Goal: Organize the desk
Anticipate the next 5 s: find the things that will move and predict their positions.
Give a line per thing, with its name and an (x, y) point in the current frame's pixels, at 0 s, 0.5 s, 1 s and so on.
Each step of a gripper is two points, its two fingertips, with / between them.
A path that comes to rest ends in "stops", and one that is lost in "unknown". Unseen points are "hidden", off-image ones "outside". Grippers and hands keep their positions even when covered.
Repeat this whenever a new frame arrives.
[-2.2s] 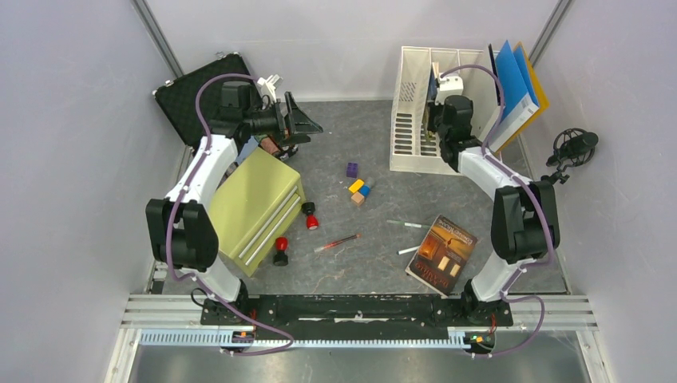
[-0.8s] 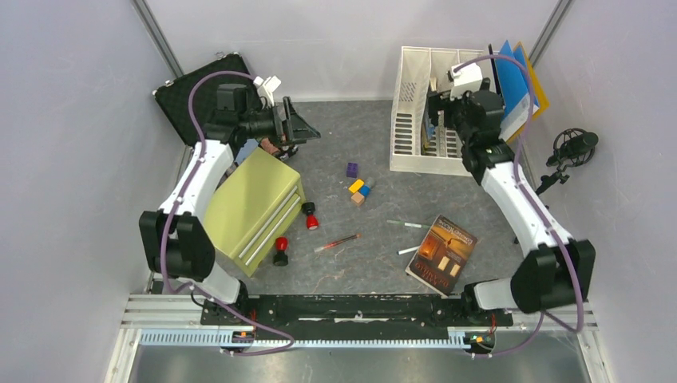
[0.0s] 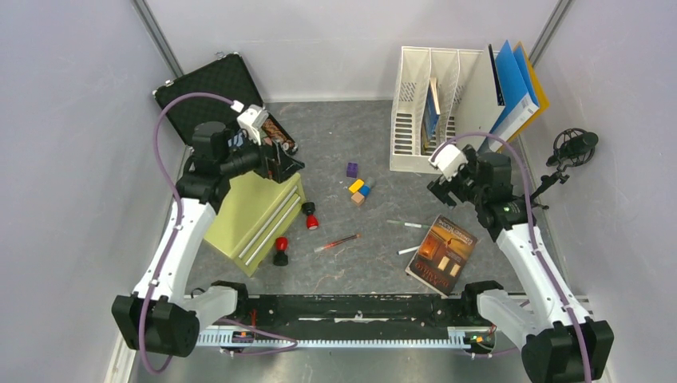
brown and orange book: (441, 255) (441, 255) (441, 255) (441, 255) (440, 255) (430, 249) (421, 246) (420, 245) (417, 234) (405, 185) (378, 161)
robot's left gripper: (283, 152)/(303, 163) (333, 186)/(348, 208) (375, 228)/(384, 248) (401, 228)/(412, 241) (404, 230)/(417, 239) (400, 235)/(414, 243) (405, 234)/(419, 237) (410, 241)/(418, 240) (412, 238)/(413, 238) (398, 185)/(398, 184) (368, 158)/(368, 157)
robot's right gripper: (440, 188)/(463, 164) (444, 223)/(459, 197) (453, 248)/(461, 219) (465, 256)/(470, 226) (468, 269)/(471, 239) (455, 256)/(460, 228) (445, 253)/(453, 225) (442, 251)/(452, 223) (443, 239)/(455, 211) (440, 203)/(454, 171) (424, 192)/(434, 160)

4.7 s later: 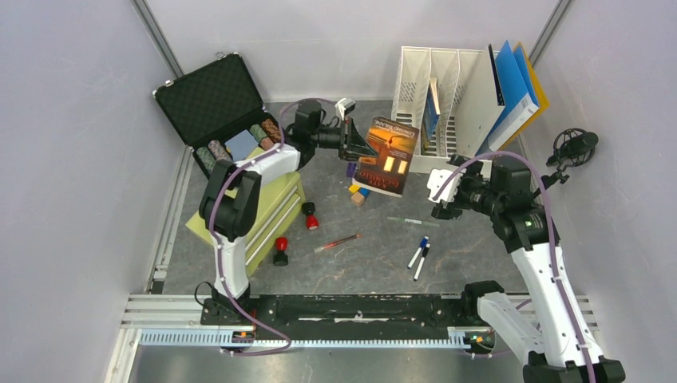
brown and orange book: (386, 157) (371, 166) (363, 172) (361, 177) (363, 179) (366, 182) (407, 130) (451, 76) (462, 68) (454, 77) (450, 84)
robot's left gripper: (379, 158)/(379, 156) (362, 163)/(363, 161) (355, 174)/(356, 172) (354, 176)/(355, 174) (359, 181)/(361, 179) (357, 185)/(362, 179) (338, 167)/(347, 153) (320, 154)/(336, 151) (314, 161)/(331, 161) stops
robot's right gripper: (434, 197)/(446, 163) (408, 191)/(415, 158) (392, 201)/(395, 168) (379, 211)/(378, 183) (371, 205)/(370, 186) (373, 189)/(374, 186) (408, 161)/(410, 158) (456, 95)/(461, 93) (469, 83)/(473, 82) (461, 81)/(465, 81) (454, 86)/(457, 85)

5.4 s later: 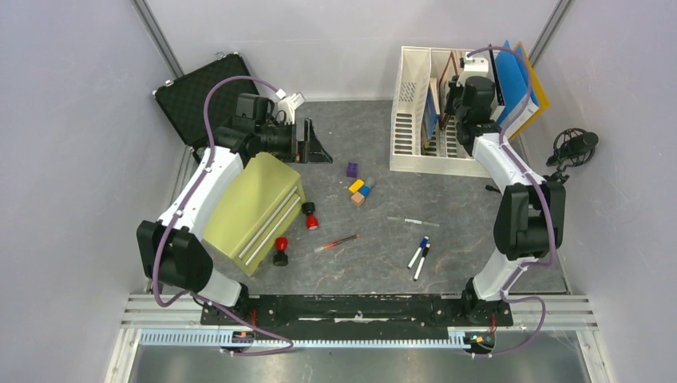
brown and orange book: (447, 92) (441, 111) (440, 117) stops
robot's left gripper: (314, 159)/(332, 160) (314, 160)/(332, 161) (314, 161)/(332, 162) (314, 162)/(332, 163) (314, 162)/(332, 163) (298, 152)/(320, 158) (275, 145)/(301, 158) (269, 147)/(297, 161) (246, 156)/(275, 171) (203, 175)/(238, 189) (212, 177)/(244, 182)
robot's right gripper: (450, 94)/(453, 94) (442, 116)/(445, 116) (433, 123)/(449, 124) (432, 124)/(455, 123) (436, 102)/(461, 96) (425, 132)/(447, 120) (458, 186)/(479, 175) (463, 186)/(480, 175) (457, 183)/(475, 171) (386, 194)/(396, 167) (320, 194)/(326, 168)

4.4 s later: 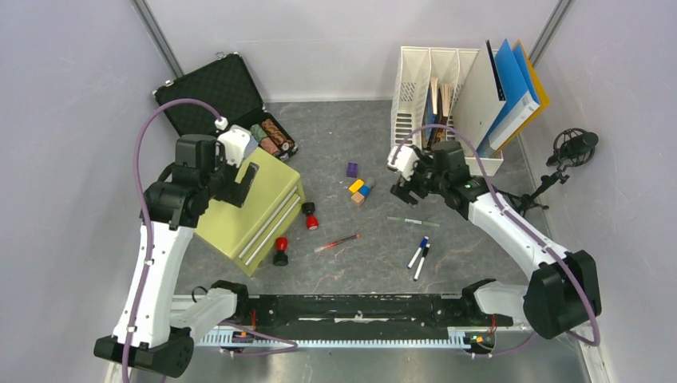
green drawer cabinet: (250, 211) (250, 211) (250, 211) (250, 210) (254, 210) (269, 197) (284, 185) (299, 172) stops
red and black stamp: (310, 215) (310, 215) (310, 215) (310, 215) (310, 215) (321, 214) (333, 213) (344, 212) stops
red and black stamp: (280, 251) (280, 251) (280, 251) (281, 251) (287, 251) (295, 250) (304, 249) (312, 249) stops
robot's left gripper: (208, 173)/(241, 187) (208, 179)/(241, 185) (225, 169)/(255, 170) (230, 170)/(258, 171) (235, 174)/(262, 173) (245, 171)/(270, 169) (241, 166)/(267, 166) (233, 167)/(260, 175) (243, 178)/(269, 184) (242, 170)/(268, 175) (254, 151)/(277, 154)
robot's right gripper: (395, 194)/(407, 168) (325, 194)/(331, 167) (302, 197)/(308, 175) (296, 193)/(300, 182) (299, 182)/(300, 180) (306, 175)/(308, 173) (331, 159)/(334, 157) (344, 152)/(347, 150) (348, 157)/(360, 151) (350, 169)/(363, 164) (341, 173)/(349, 172)

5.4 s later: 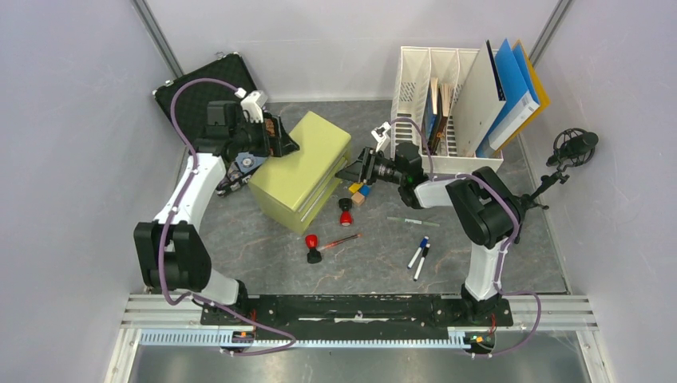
robot's left gripper: (277, 146)/(298, 147) (281, 143)/(302, 144) (281, 143)/(302, 144) (281, 143)/(302, 144) (282, 142)/(303, 144) (286, 141)/(307, 144) (289, 138)/(311, 144) stops
robot's right gripper: (336, 175)/(342, 175) (333, 177)/(337, 177) (329, 175)/(332, 175) (328, 176)/(331, 177) (326, 176)/(328, 177) (324, 176)/(326, 178) (323, 178)/(324, 180) (323, 179)/(323, 179) (325, 179)/(325, 179) stops

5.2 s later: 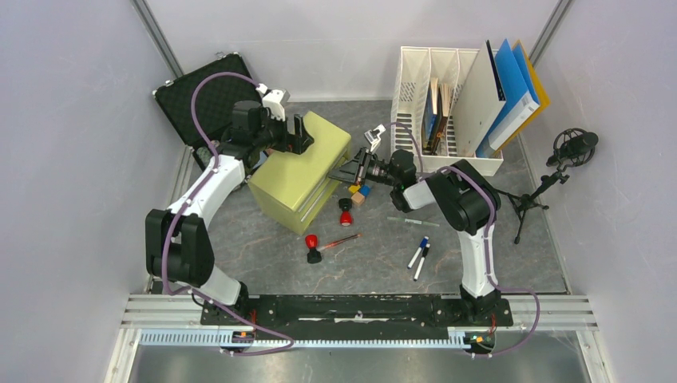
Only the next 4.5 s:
robot's right gripper: (327, 175)/(329, 176) (326, 174)/(327, 175) (326, 174)/(326, 176) (325, 174)/(325, 176) (323, 175)/(323, 175) (326, 175)/(326, 175) (327, 175)/(327, 175) (330, 177)/(330, 177) (337, 182)/(337, 182) (343, 183)/(343, 183)

